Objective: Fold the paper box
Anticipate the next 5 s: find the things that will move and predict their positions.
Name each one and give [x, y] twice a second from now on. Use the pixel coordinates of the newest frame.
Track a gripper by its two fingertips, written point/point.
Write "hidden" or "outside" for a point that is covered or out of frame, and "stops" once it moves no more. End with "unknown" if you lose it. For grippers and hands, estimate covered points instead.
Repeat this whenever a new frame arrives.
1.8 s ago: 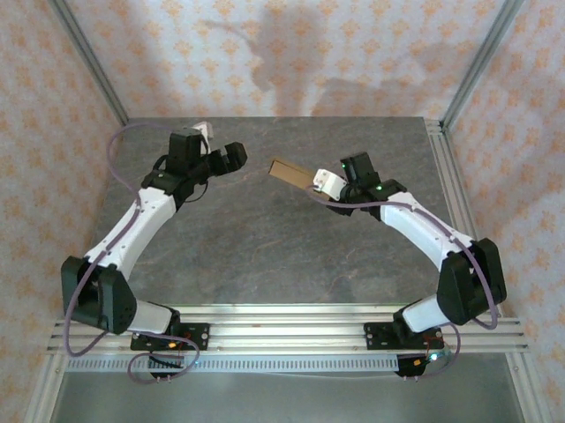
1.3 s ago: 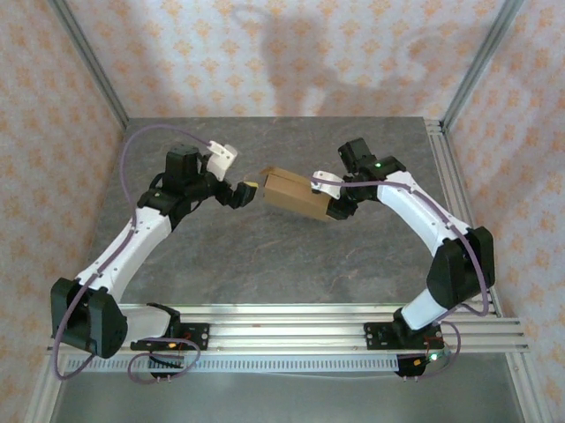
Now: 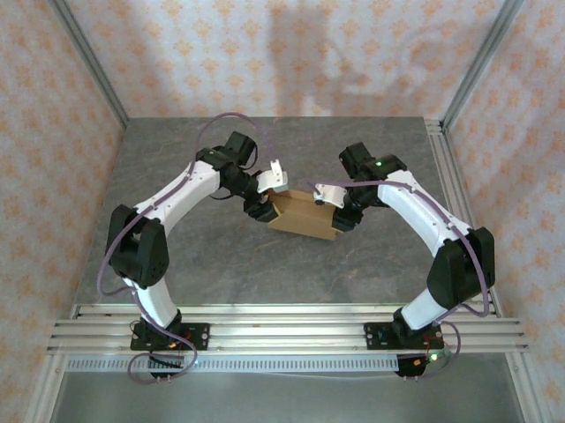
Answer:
robot's left gripper: [278, 198]/[280, 216] [278, 204]/[279, 215] stops
robot's right gripper: [336, 225]/[338, 214] [335, 226]/[339, 210] [334, 221]/[344, 197] [341, 194]/[351, 189] [344, 198]/[349, 196] [344, 196]/[347, 194] [345, 198]/[345, 198] stops

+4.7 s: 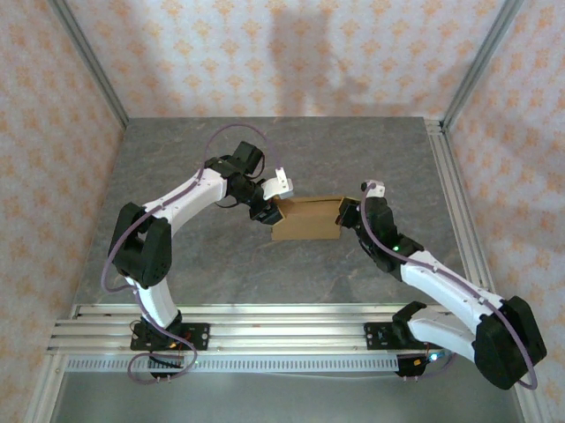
robot's left gripper: [281, 209]/[283, 219] [281, 205]/[285, 223] [273, 186]/[287, 212] [250, 181]/[269, 193] [263, 196]/[275, 204] [265, 198]/[270, 200] stops

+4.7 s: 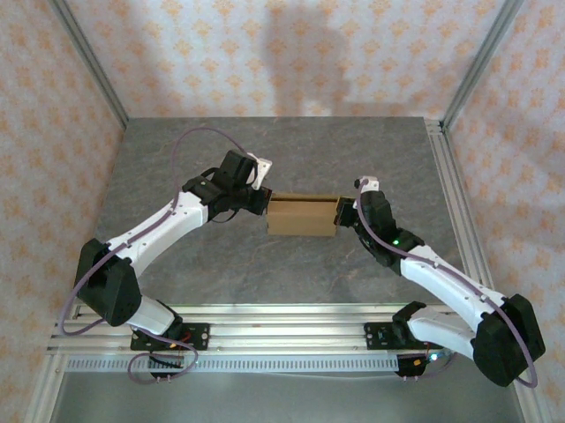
brown cardboard box: [302, 214] [302, 214] [302, 214] [305, 219] [305, 232] [305, 235] [303, 222] [301, 209] [305, 195] [305, 194] [311, 198]
robot's left gripper: [267, 198]/[268, 198] [269, 196]/[269, 196] [270, 193]/[270, 193] [270, 198]/[270, 198] [271, 211]/[271, 211] [271, 212]/[271, 212] [272, 201]/[272, 201] [271, 184]/[271, 184] [271, 178]/[271, 178] [273, 176]/[273, 176] [279, 181]/[279, 181]
robot's right gripper: [342, 199]/[342, 199] [342, 199]/[342, 199] [342, 199]/[342, 199] [342, 199]/[342, 199] [342, 210]/[343, 210] [342, 211]/[342, 211] [343, 203]/[343, 203] [340, 188]/[340, 188] [339, 174]/[339, 174] [340, 177]/[340, 177] [332, 180]/[347, 179]

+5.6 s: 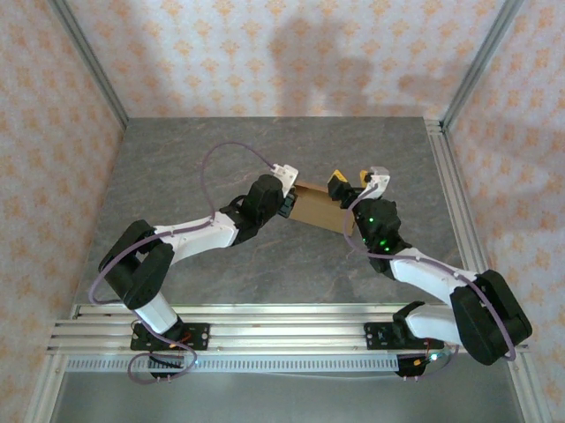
robot's left gripper: [290, 186]/[290, 186] [290, 186]/[290, 186] [285, 187]/[291, 190] [278, 192]/[290, 198] [273, 201]/[293, 213] [278, 197]/[295, 205] [285, 203]/[295, 206] [291, 200]/[298, 204] [285, 191]/[301, 198] [294, 181]/[310, 197] [303, 198]/[309, 212]
robot's right gripper: [337, 172]/[361, 172] [348, 175]/[368, 182] [347, 189]/[366, 197] [345, 190]/[364, 198] [344, 188]/[363, 195] [344, 188]/[362, 195] [344, 188]/[362, 195] [349, 186]/[356, 189] [338, 179]/[355, 186] [352, 171]/[372, 181] [357, 180]/[376, 190]

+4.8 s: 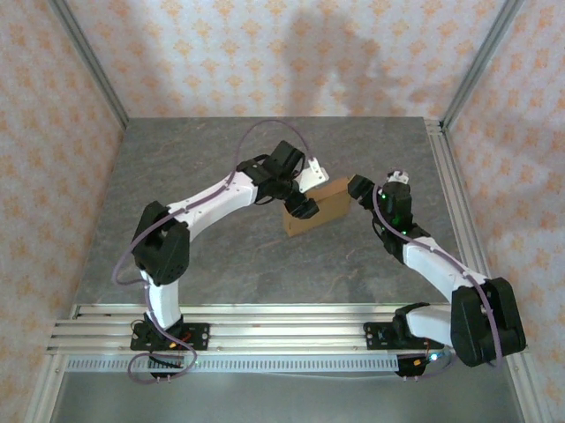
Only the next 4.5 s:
brown cardboard box: [318, 207] [318, 210] [297, 189] [291, 192] [288, 200] [286, 201] [280, 204] stops
robot's left gripper: [306, 191]/[315, 209] [303, 201]/[306, 212] [280, 188]/[284, 200] [274, 184]/[285, 211] [226, 182]/[253, 194] [205, 188]/[235, 189] [184, 193]/[214, 190] [165, 200]/[196, 195] [175, 193]/[206, 191] [173, 192]/[204, 190]
robot's right gripper: [356, 178]/[375, 189] [357, 179]/[376, 189] [354, 183]/[373, 193] [351, 184]/[370, 193] [343, 179]/[363, 187] [313, 194]/[324, 198] [318, 197]/[335, 202] [378, 183]/[409, 191] [383, 196]/[413, 204] [384, 194]/[413, 202]

